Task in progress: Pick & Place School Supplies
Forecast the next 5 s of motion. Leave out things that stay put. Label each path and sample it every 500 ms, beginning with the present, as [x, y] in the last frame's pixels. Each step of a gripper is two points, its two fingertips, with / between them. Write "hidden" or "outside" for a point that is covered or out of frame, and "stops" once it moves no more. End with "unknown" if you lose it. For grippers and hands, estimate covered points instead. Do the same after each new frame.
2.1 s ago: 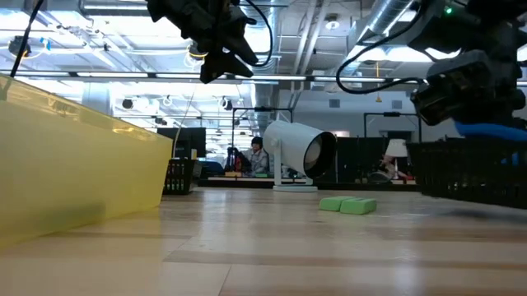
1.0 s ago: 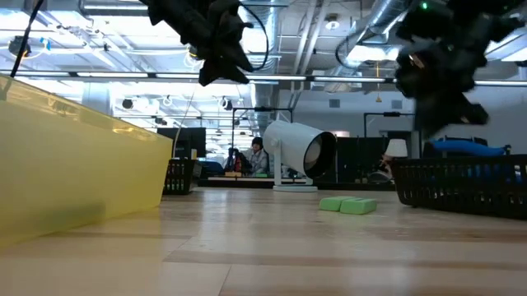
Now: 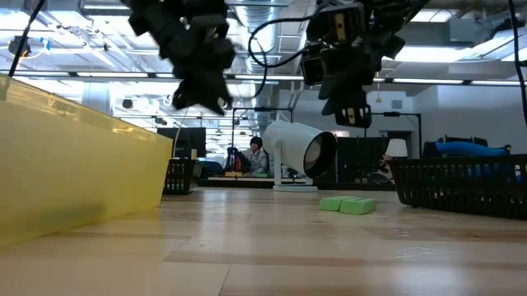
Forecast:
black plastic basket with blue item: [471, 185] [471, 185] [471, 185] [471, 185] [469, 179] [466, 169] [466, 183] [466, 184] [449, 184] [420, 182] [390, 181]
robot's left gripper: [225, 114]/[230, 103] [224, 133]/[232, 119] [247, 129]/[253, 112] [277, 133]/[283, 116] [274, 141]/[280, 126] [272, 140]/[277, 124] stops
robot's right gripper: [323, 99]/[325, 112] [338, 121]/[338, 123] [305, 44]/[305, 45] [356, 65]/[356, 65] [345, 133]/[345, 133] [361, 189]/[361, 189] [344, 131]/[344, 131] [488, 26]/[488, 26] outside [466, 186]/[466, 186] [397, 171]/[397, 171]

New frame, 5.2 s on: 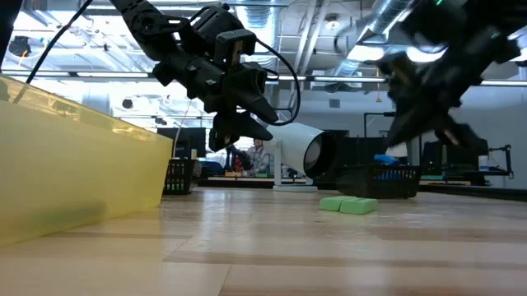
green eraser: [358, 206] [358, 206] [358, 206] [358, 206] [358, 206] [358, 206] [359, 205] [369, 202] stops
robot's right gripper: [389, 150]/[389, 150] [388, 120]/[388, 120] [351, 183]/[351, 183] [370, 188]/[370, 188] [376, 193]/[376, 193] [368, 193]/[368, 193] [373, 200]/[373, 200] [387, 211]/[387, 211] [389, 213]/[389, 213] [391, 175]/[391, 175] [387, 80]/[406, 98]

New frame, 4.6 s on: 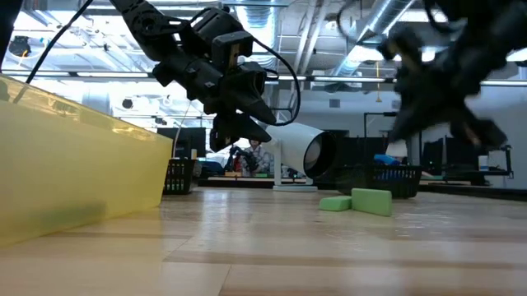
green eraser: [371, 201] [371, 201] [371, 201] [371, 201] [371, 201] [370, 201] [358, 181] [325, 131] [286, 82] [216, 95] [175, 123]
green eraser: [337, 203] [337, 203] [337, 203] [337, 203] [337, 203] [337, 203] [333, 203] [323, 202] stops
robot's left gripper: [270, 140]/[274, 124] [268, 137]/[271, 123] [264, 132]/[265, 116] [262, 133]/[263, 117] [260, 139]/[262, 126] [253, 144]/[256, 132] [249, 146]/[252, 135] [244, 106]/[246, 95] [215, 77]/[217, 66] [200, 82]/[203, 73] [192, 77]/[195, 68]
robot's right gripper: [391, 148]/[391, 148] [385, 84]/[411, 107] [342, 132]/[381, 153] [354, 145]/[386, 158] [356, 163]/[386, 174] [348, 197]/[378, 208] [368, 204]/[371, 204] [327, 149]/[330, 150] [285, 82]/[286, 84] [222, 98]/[223, 100] [171, 123]/[172, 125]

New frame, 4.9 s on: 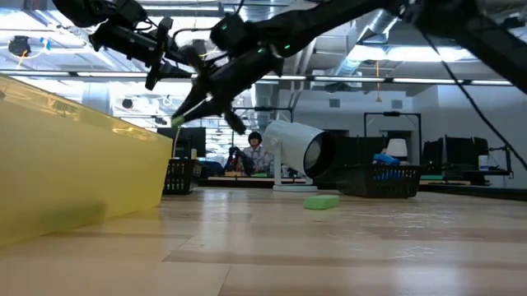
green eraser: [177, 122] [169, 129] hidden hidden hidden hidden hidden hidden hidden hidden hidden
robot's left gripper: [192, 77]/[195, 68] [192, 77]/[195, 68] [192, 77]/[195, 68] [195, 74]/[198, 64] [226, 68]/[227, 57] [267, 75]/[267, 74] [305, 108]/[305, 108] [315, 124]/[316, 124] [309, 168]/[309, 168] [318, 171]/[318, 171] [327, 187]/[327, 187]
robot's right gripper: [176, 116]/[177, 118] [164, 121]/[171, 130] [161, 113]/[176, 133] [179, 37]/[190, 62] outside outside outside outside outside stops

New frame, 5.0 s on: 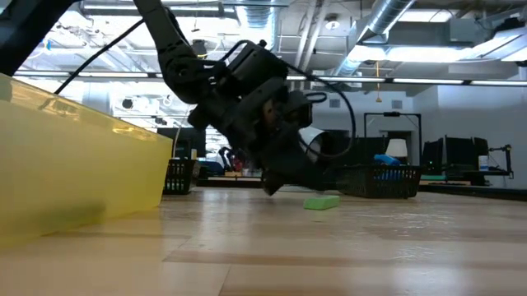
green eraser: [321, 202] [321, 202] [319, 201] [315, 197] [315, 197] [318, 199] [321, 201] [315, 199] [309, 197] stops
robot's left gripper: [327, 187]/[327, 187] [324, 197]/[324, 197] [318, 197]/[318, 197] [301, 213]/[301, 212] [300, 213]/[300, 213] [313, 191]/[313, 191] [316, 193]/[316, 193] [298, 216]/[298, 216] [287, 225]/[287, 225] [275, 208]/[275, 208] [283, 117]/[293, 94]

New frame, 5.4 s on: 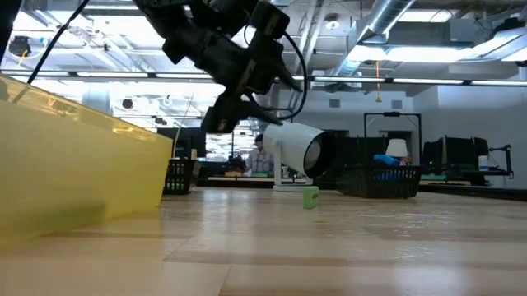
green eraser: [310, 197] [310, 197] [310, 197] [310, 197] [310, 197] [310, 197] [323, 191] hidden hidden hidden hidden
robot's left gripper: [280, 125]/[299, 95] [259, 134]/[279, 113] [286, 164]/[311, 148] [287, 167]/[312, 152] [299, 177]/[326, 162] [297, 207]/[325, 193] [315, 205]/[318, 203] [317, 100]/[319, 99] [222, 115]/[224, 114] [167, 152]/[169, 150] [169, 159]/[177, 151]

